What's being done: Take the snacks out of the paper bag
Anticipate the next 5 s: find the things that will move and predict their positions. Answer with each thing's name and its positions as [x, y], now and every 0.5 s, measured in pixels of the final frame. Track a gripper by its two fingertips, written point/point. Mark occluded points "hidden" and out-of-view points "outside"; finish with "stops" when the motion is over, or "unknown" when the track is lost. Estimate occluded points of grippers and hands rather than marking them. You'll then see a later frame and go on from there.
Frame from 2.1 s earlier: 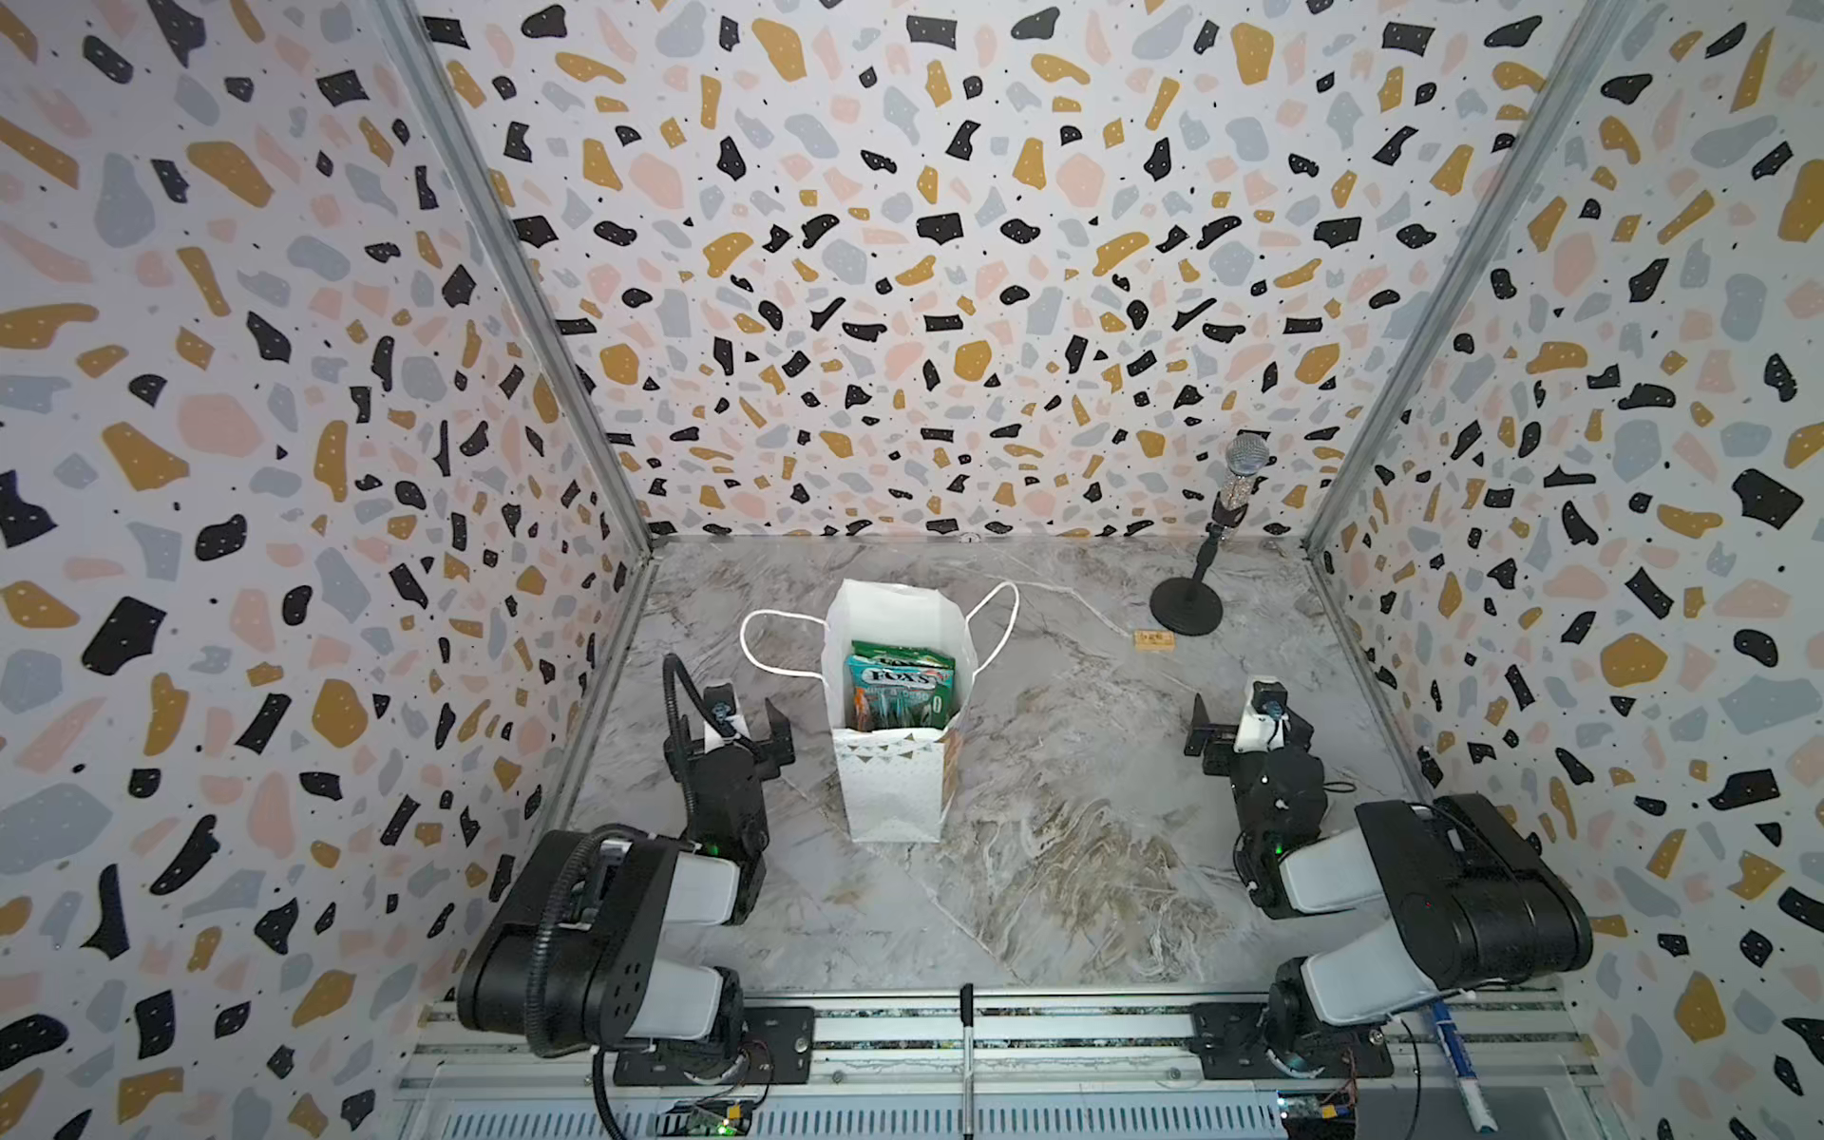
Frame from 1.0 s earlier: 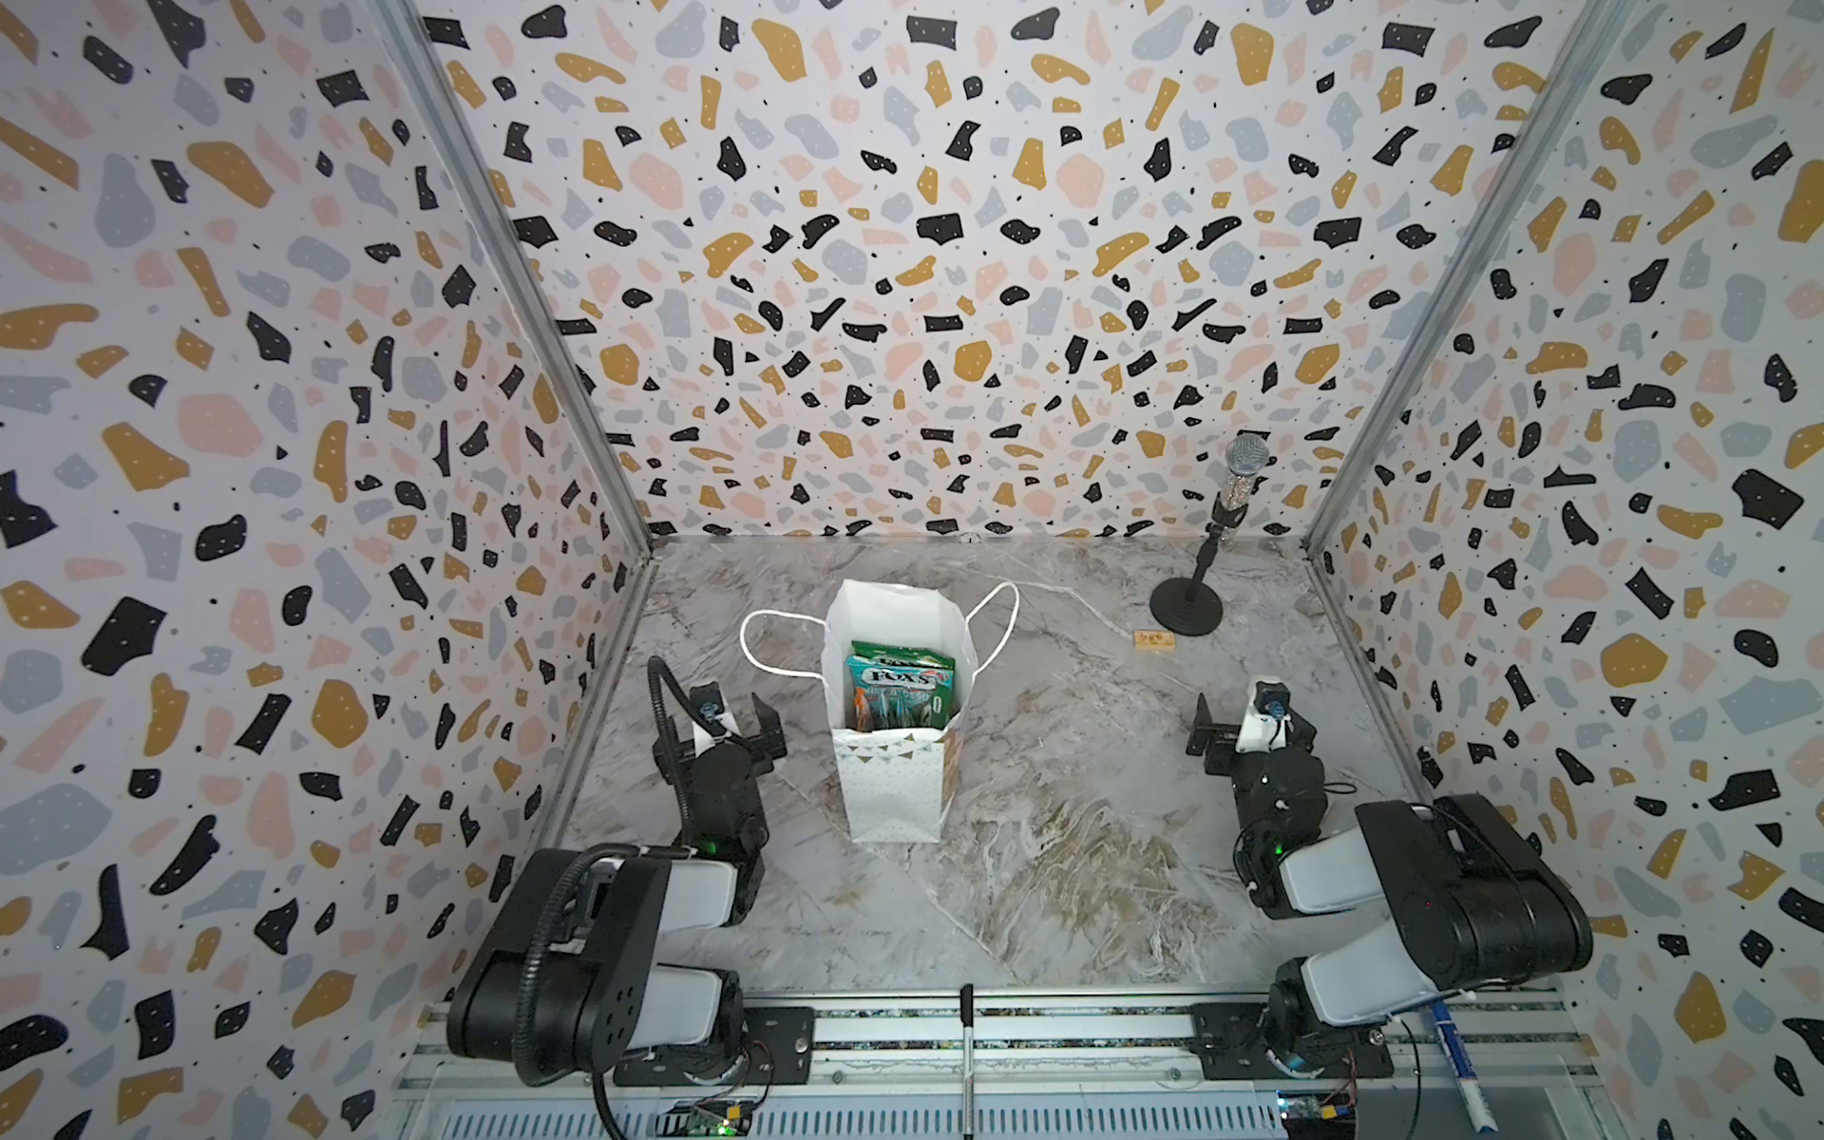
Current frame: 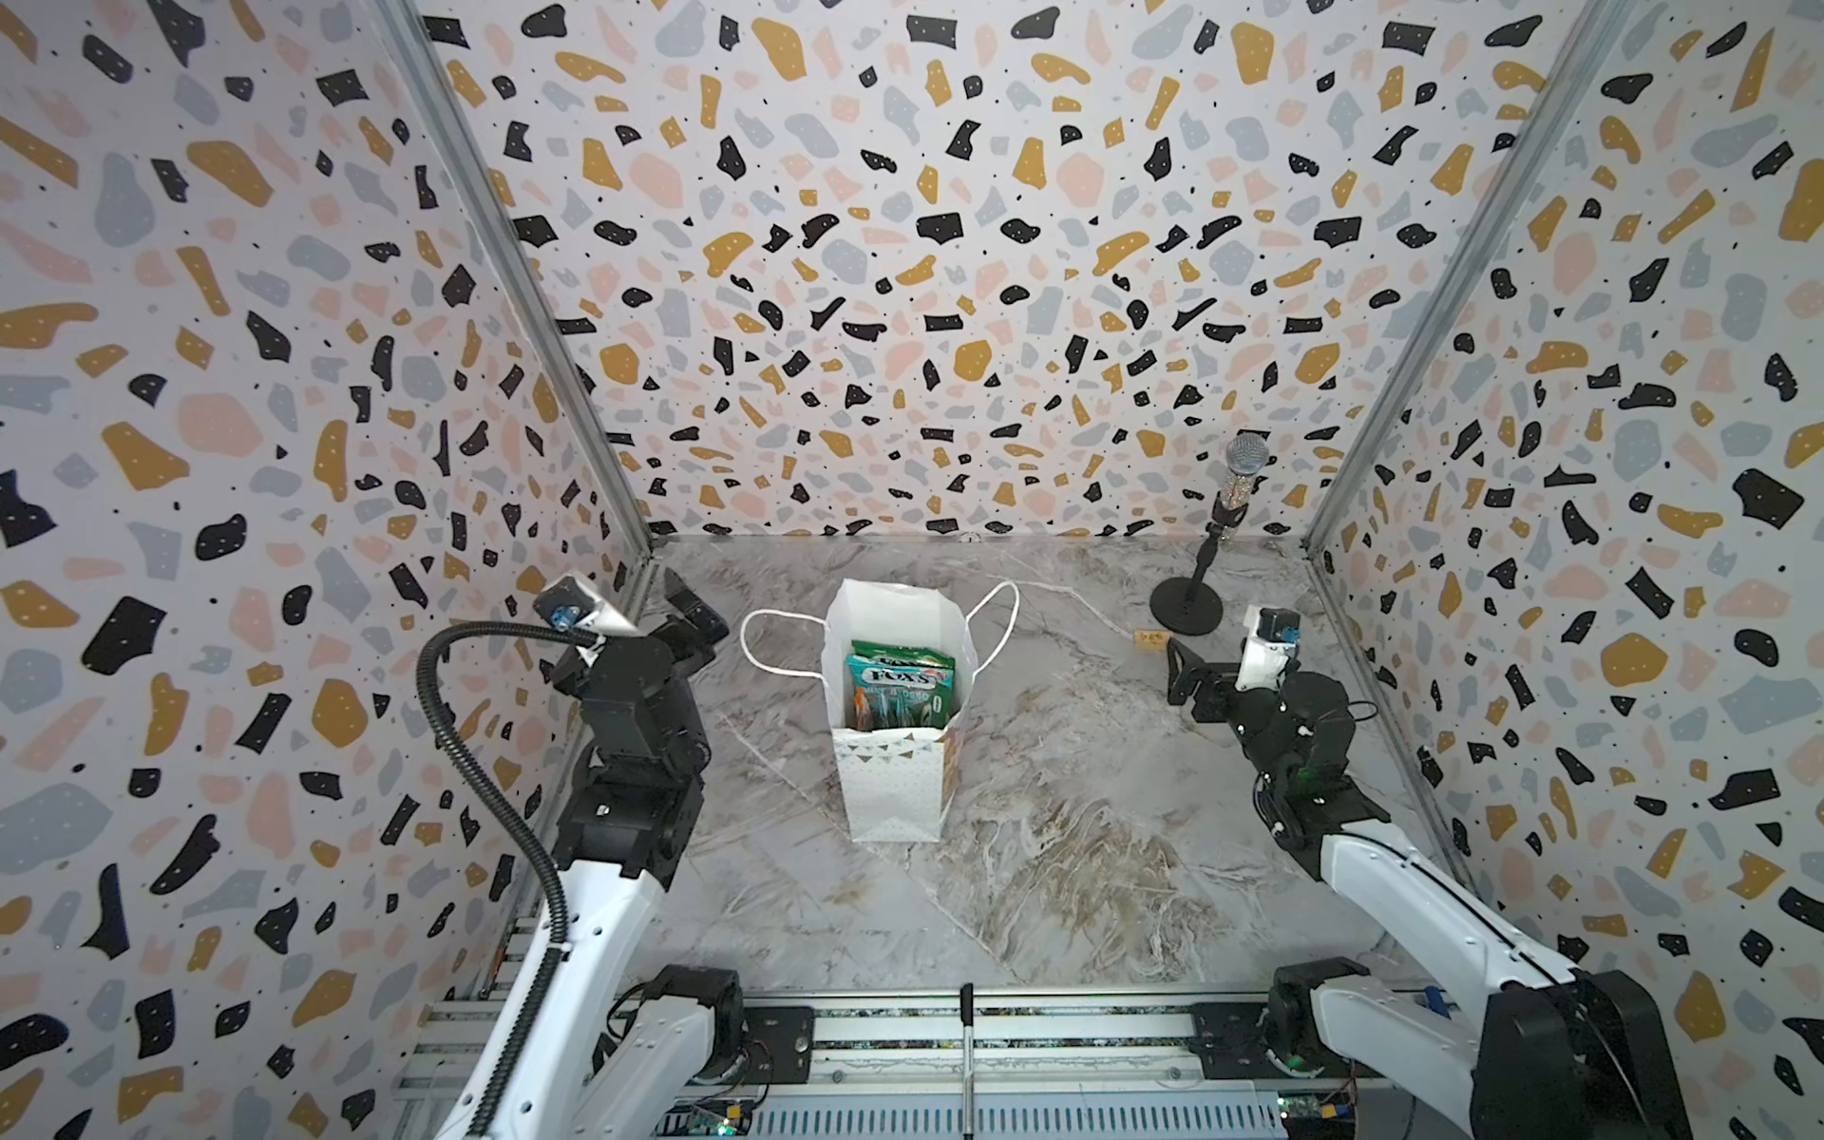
white paper bag: [898, 707] [898, 707] [898, 707] [898, 707] [887, 698] [869, 665] [849, 618] [847, 616] [886, 644] [918, 701] [917, 697]
teal Fox's candy packet: [901, 693] [901, 693] [901, 693] [901, 693] [897, 687] [884, 656] [866, 610] [866, 607] [878, 638] [912, 670] [911, 669]
yellow-green Fox's candy packet: [901, 678] [901, 678] [901, 678] [901, 678] [901, 673] [891, 644] [875, 601] [878, 598] [889, 644] [917, 678] [913, 678]
green Fox's candy packet: [901, 667] [901, 667] [901, 667] [901, 667] [902, 662] [895, 634] [881, 593] [884, 596] [892, 655] [914, 687] [910, 687]
robot's left gripper: [592, 627]/[674, 575] [721, 597]/[786, 574] [760, 602]/[791, 590] [788, 601]/[790, 601] [806, 566]/[808, 566] [826, 512]/[828, 513] [841, 475]/[842, 475] [869, 507]/[871, 507] [916, 560]/[918, 561] [955, 592]/[957, 593] [938, 594]/[940, 594]
robot's right gripper: [1172, 642]/[1240, 643] [1133, 663]/[1194, 652] [1120, 670]/[1179, 655] [1078, 692]/[1132, 670] [983, 744]/[1023, 719] [925, 722]/[950, 707] [889, 684]/[910, 676] [898, 691]/[919, 686] [998, 696]/[1023, 692] [1052, 665]/[1079, 658] [974, 722]/[992, 702]

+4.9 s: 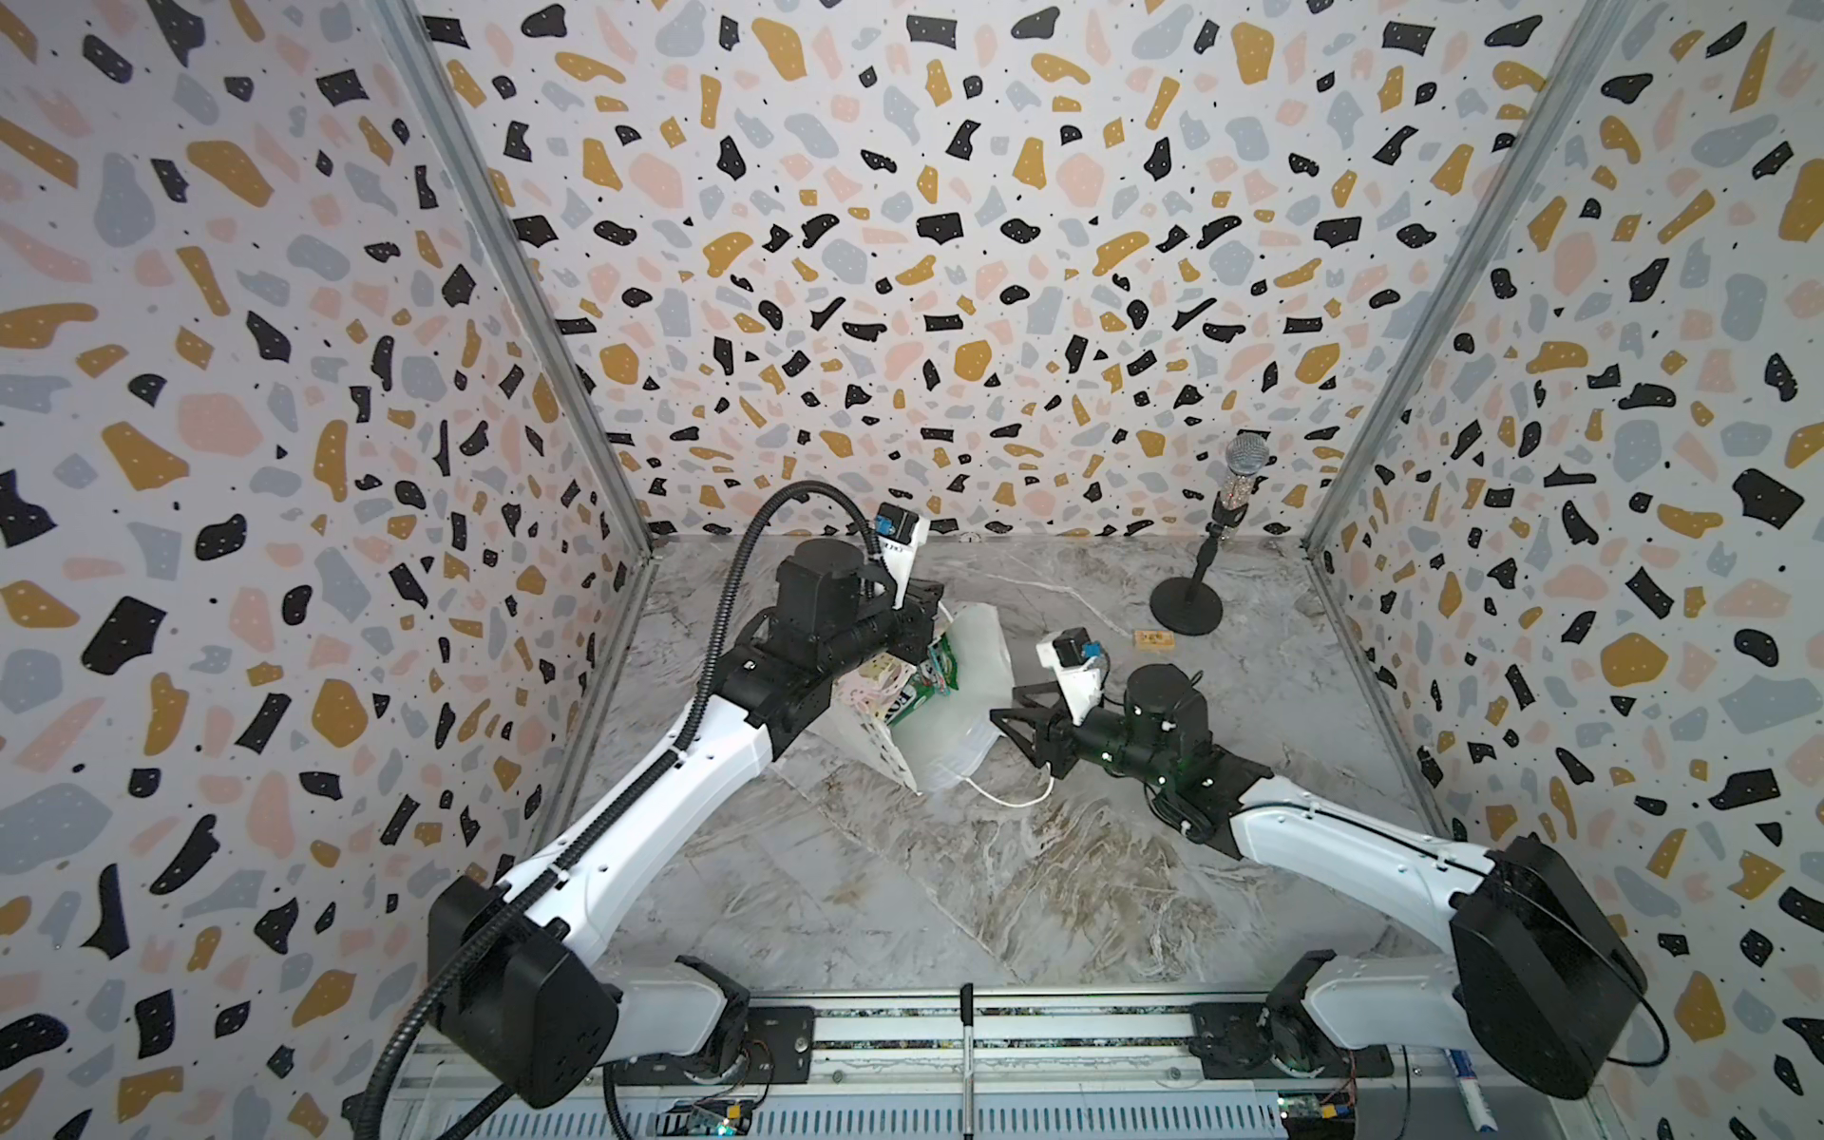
robot's left gripper: [942, 590]/[944, 591] [929, 593]/[931, 594] [926, 596]/[928, 597] [918, 592]/[920, 593] [917, 595]/[919, 596] [917, 595]/[920, 597] [917, 597]/[920, 598] [907, 594]/[910, 595] [897, 589]/[900, 589] [909, 593]/[911, 594] [911, 595]/[913, 595]
robot's right gripper: [993, 713]/[1014, 694] [922, 736]/[936, 719] [925, 723]/[940, 709] [926, 709]/[942, 698] [929, 689]/[941, 681] [918, 665]/[929, 660] [917, 669]/[935, 660] [928, 683]/[928, 682] [932, 679]/[938, 676] [917, 674]/[935, 661] [911, 694]/[927, 681]

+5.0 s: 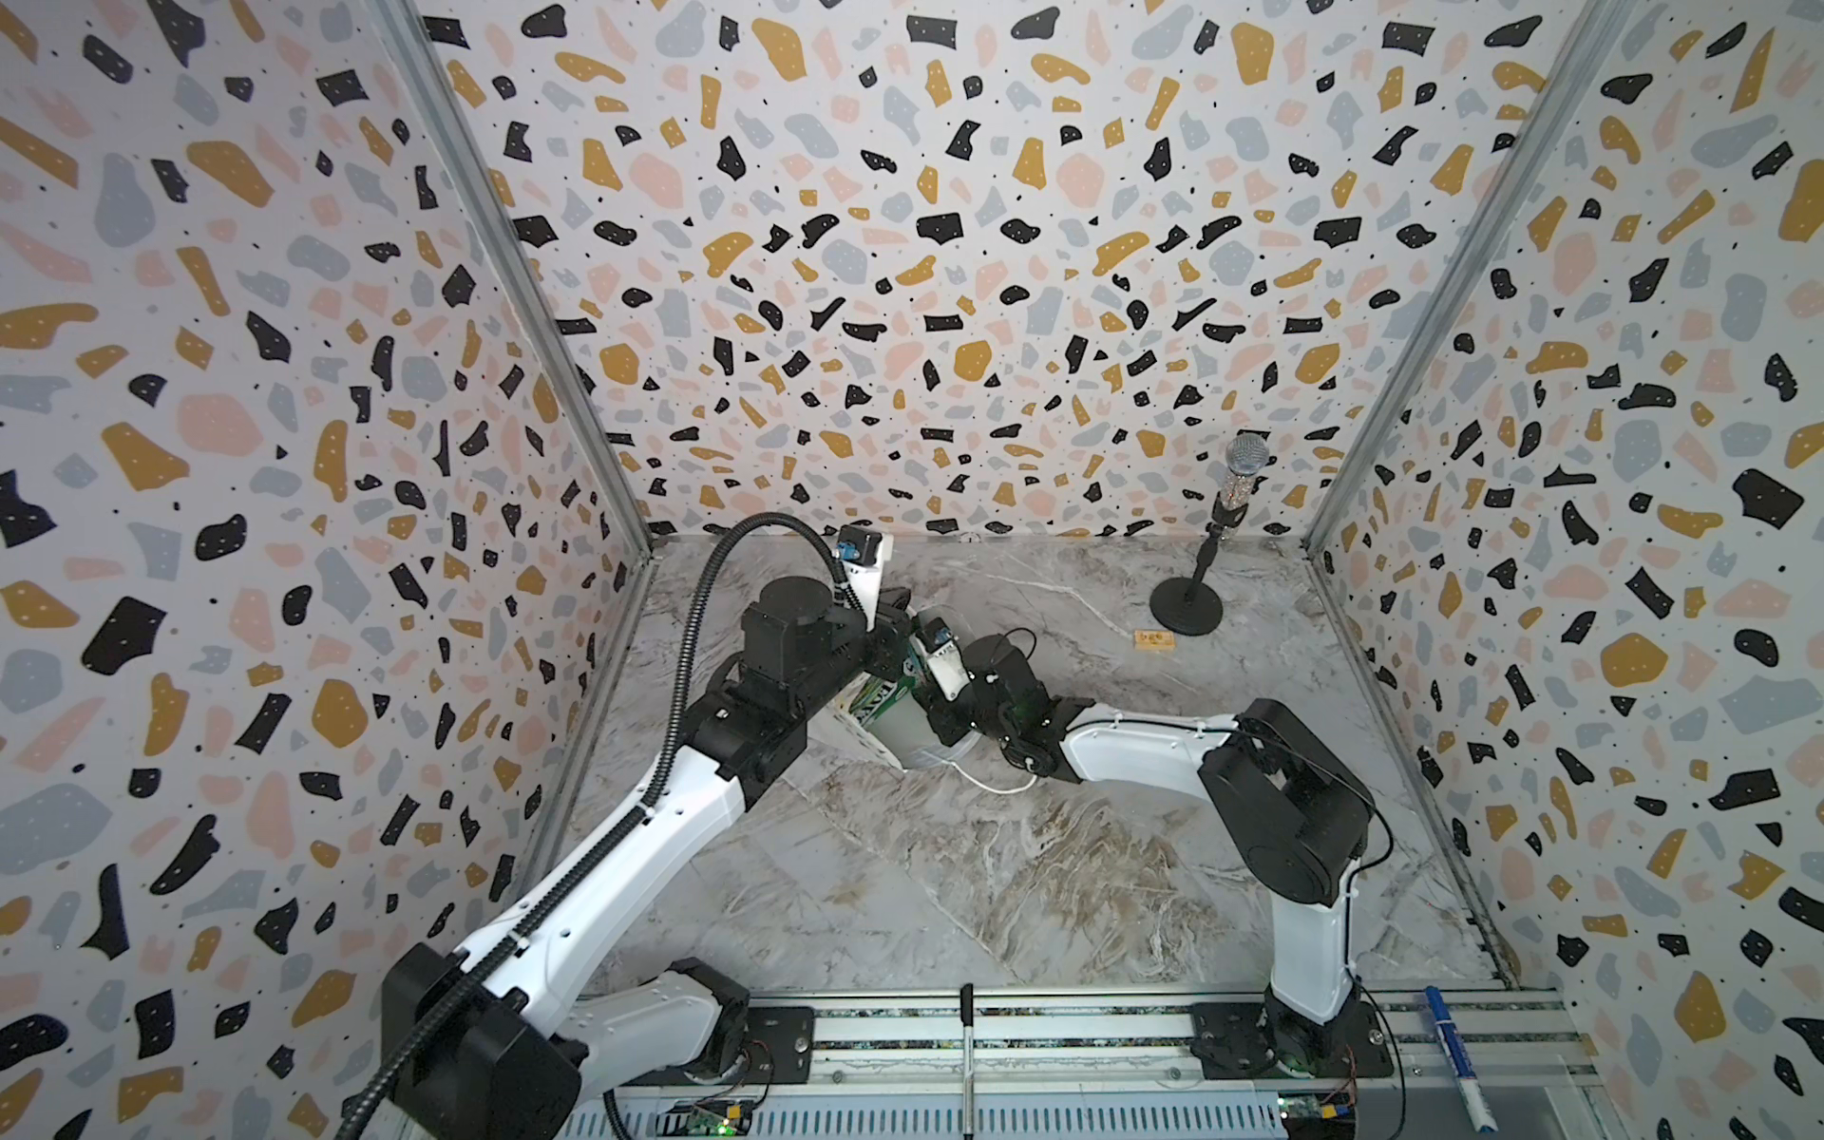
teal Fox's candy packet: [909, 658] hidden hidden hidden hidden [918, 653] [943, 650] [999, 620] [1055, 590] [1079, 609] [1050, 654]
robot's right gripper: [911, 694]/[927, 681] [890, 718]/[912, 696] [900, 673]/[922, 659] [904, 670]/[924, 659] [910, 663]/[911, 662] [929, 679]/[930, 679] [952, 679]/[953, 678] [997, 650]/[998, 649] [1067, 608]/[1068, 608] [1096, 640]/[1097, 640] [1057, 673]/[1058, 673]

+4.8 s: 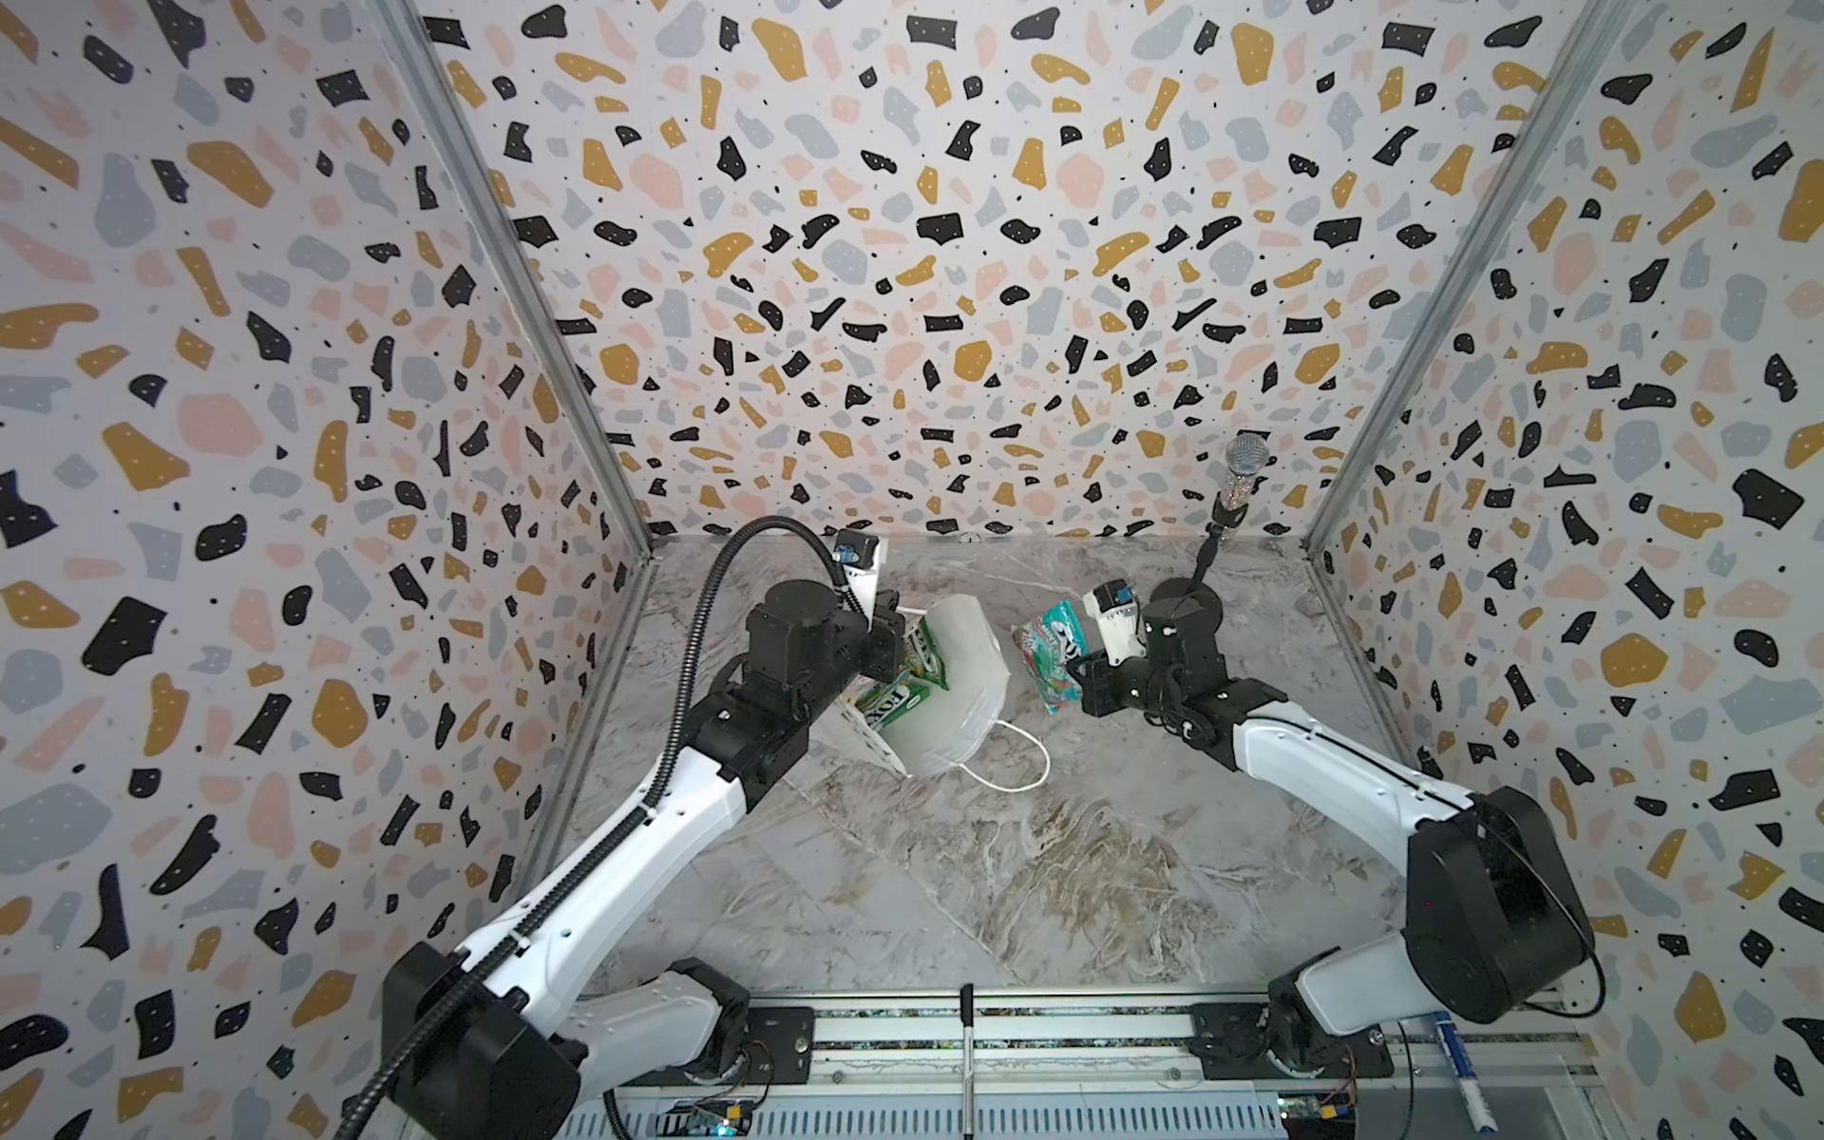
robot's right gripper: [1068, 666]/[1069, 666] [1053, 677]/[1053, 677] [1060, 664]/[1060, 665] [1063, 666]/[1072, 669] [1073, 676]/[1102, 682] [1090, 660]/[1123, 658] [1030, 678]/[1059, 659] [941, 702]/[967, 674] [920, 713]/[941, 691] [928, 690]/[953, 671] [919, 683]/[947, 665]

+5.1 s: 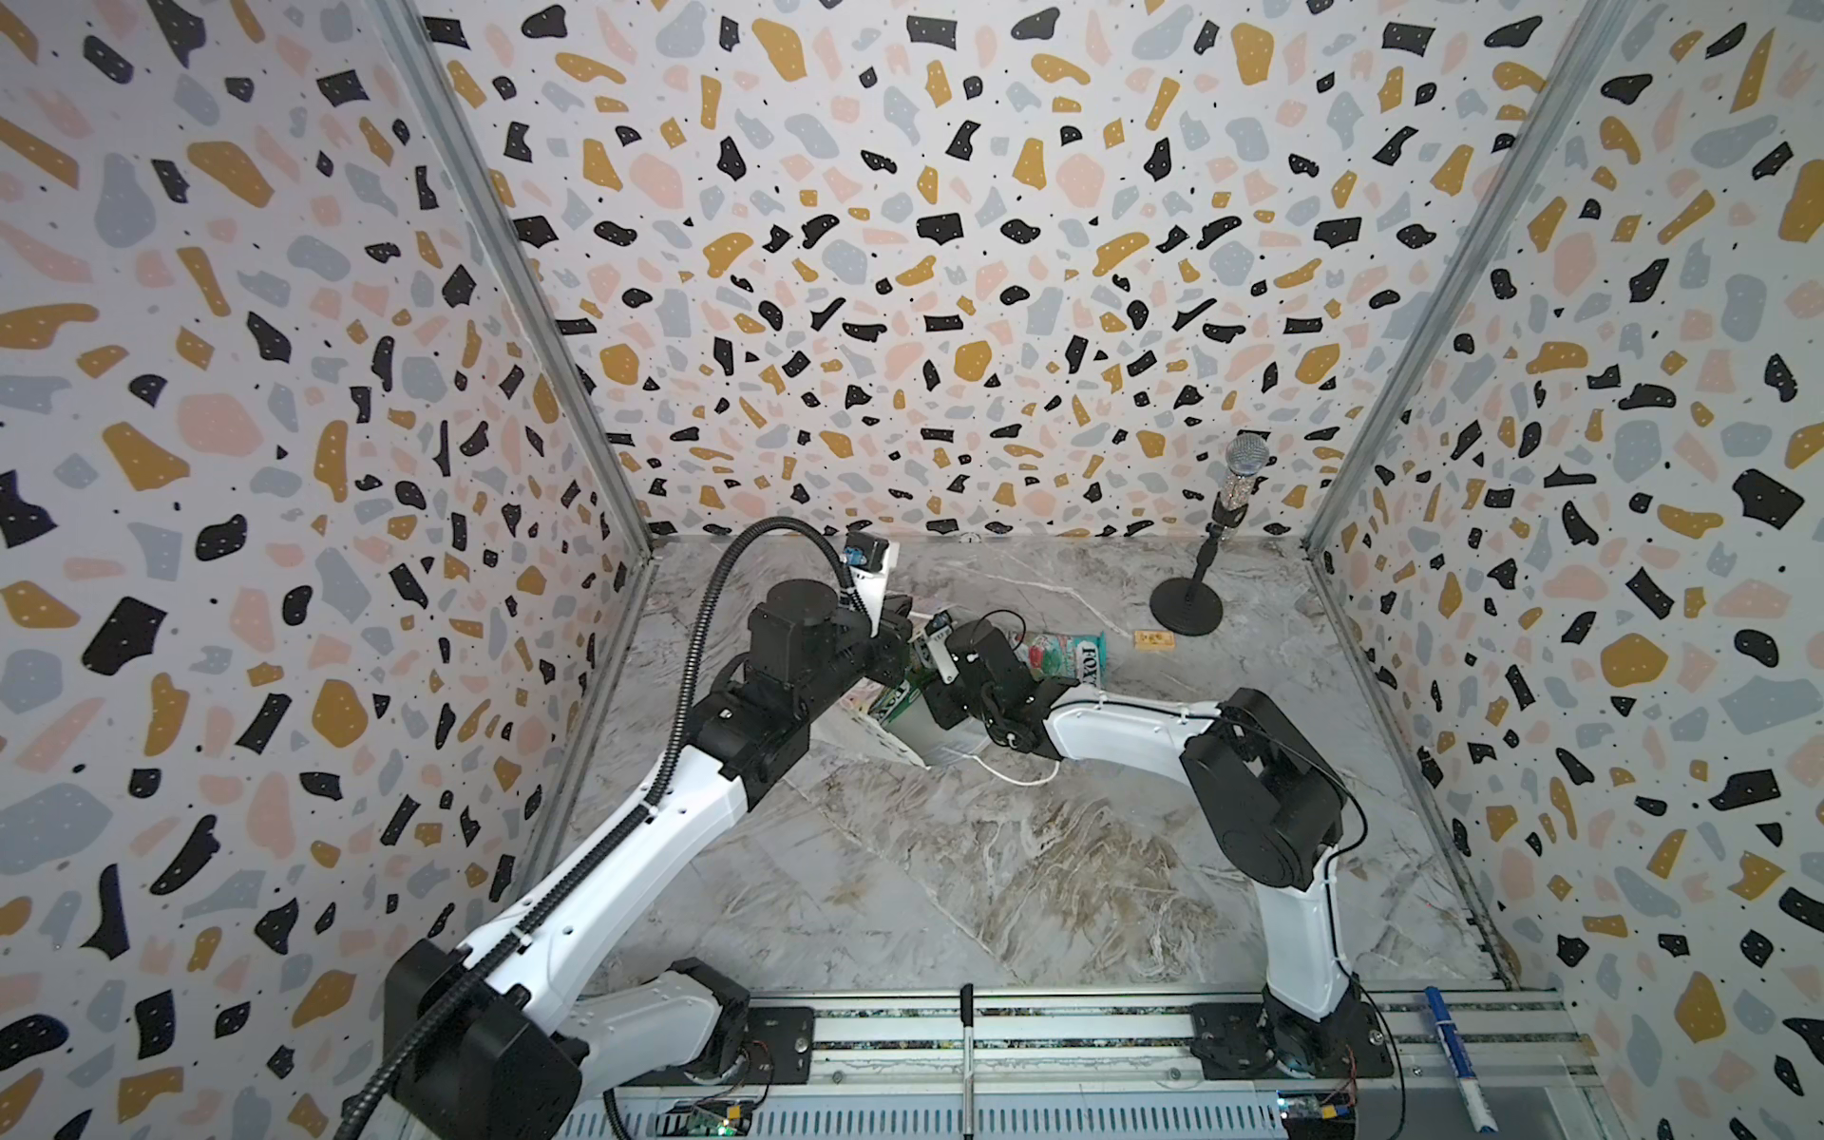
yellow-green Fox's candy packet: [906, 664] [906, 660] [913, 655] [925, 650] [945, 641] [984, 658] [1056, 639] [1145, 627] [1157, 670] [1168, 712] [1191, 710]
robot's right gripper: [919, 681]/[948, 664] [918, 664]/[932, 657] [935, 674]/[935, 673] [952, 670]/[953, 670] [978, 657]/[979, 657] [1017, 626]/[1018, 625] [1076, 601]/[1077, 601] [1178, 621]/[1179, 621] [1182, 683]/[1183, 683] [1197, 693]/[1197, 693] [1209, 695]/[1210, 695]

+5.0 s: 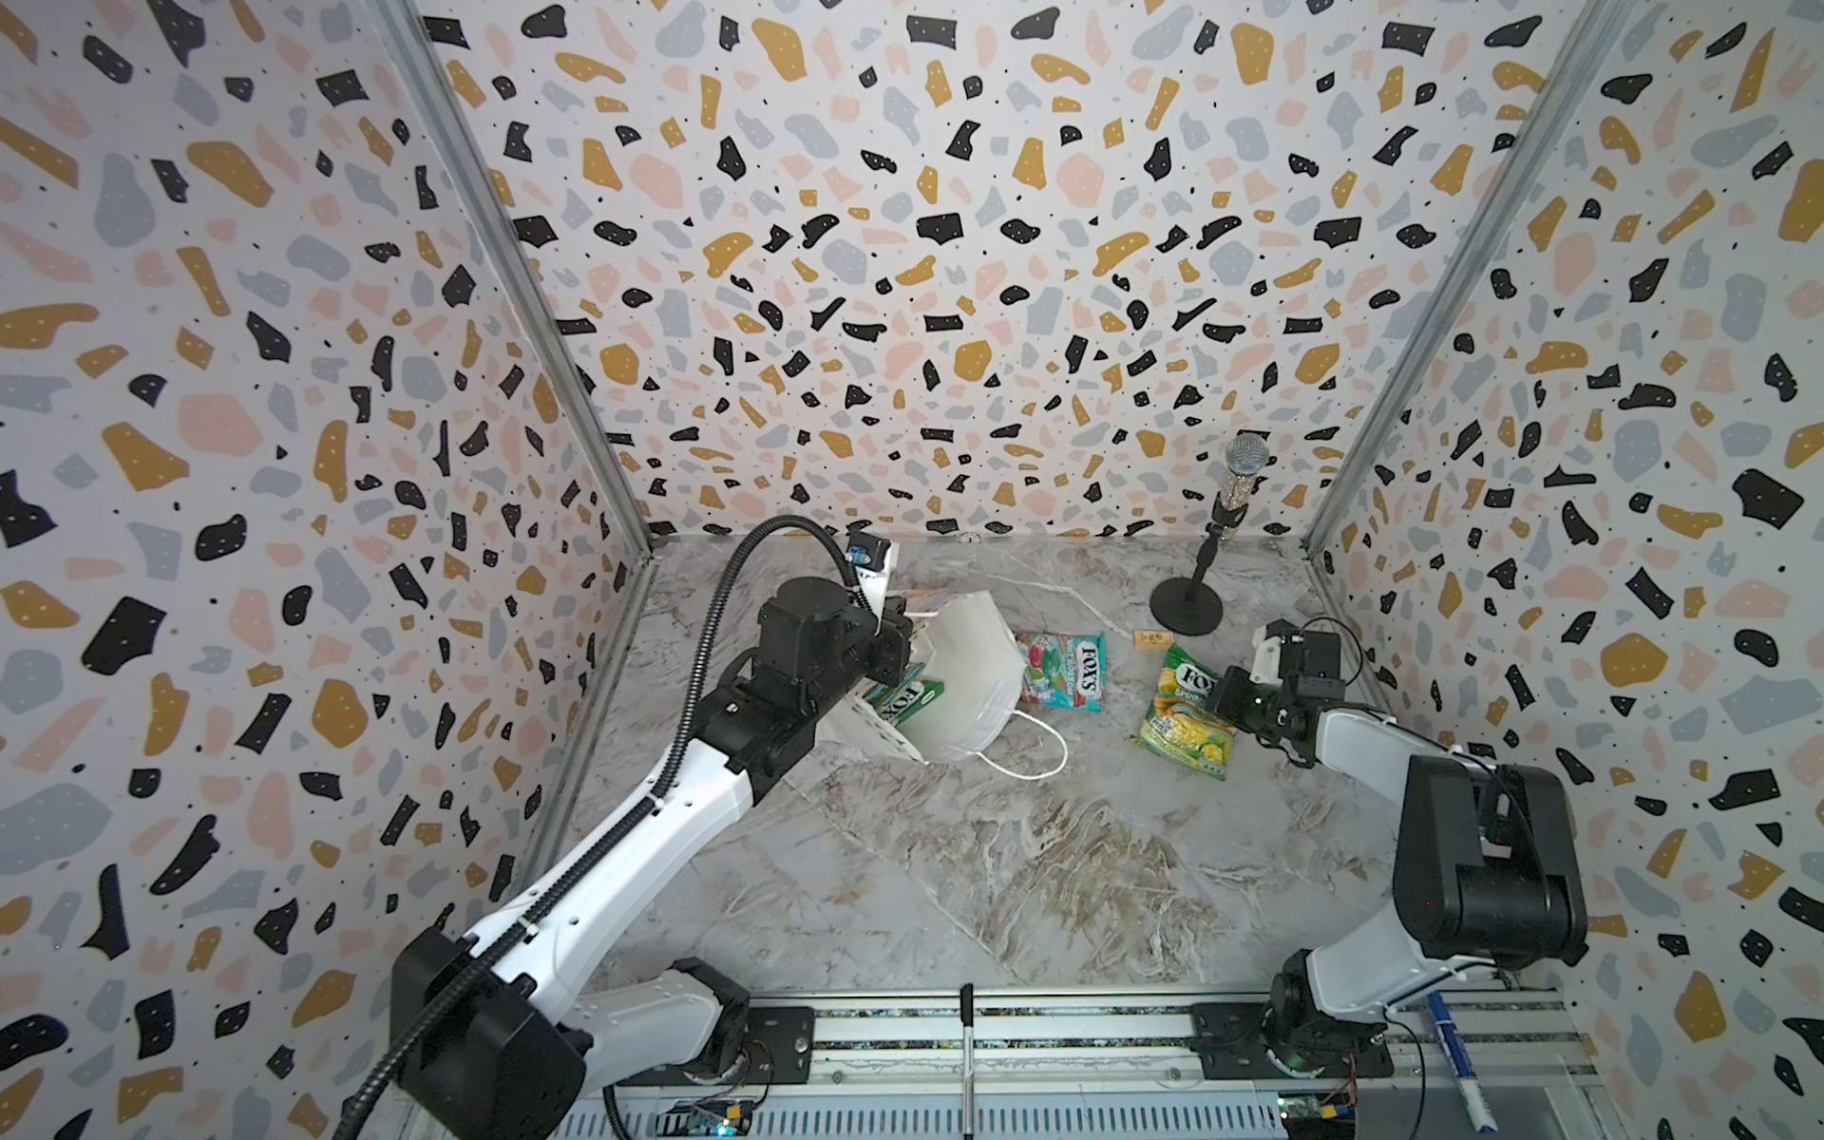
yellow-green Fox's candy packet: [1191, 710] [1201, 705] [1219, 698] [1228, 696] stops
robot's left gripper: [902, 603]/[905, 604] [903, 603]/[905, 604] [903, 603]/[905, 604] [904, 604]/[907, 605] [912, 615]/[915, 616] [917, 633]/[919, 634] stops
robot's right gripper: [1209, 695]/[1210, 695] [1227, 697]/[1228, 697] [1252, 682]/[1256, 686] [1262, 660]/[1289, 682] [1175, 647]/[1203, 657] [1041, 693]/[1065, 685] [965, 744]/[984, 731] [919, 738]/[939, 731] [892, 712]/[908, 714] [881, 701]/[895, 708] [874, 691]/[887, 700]

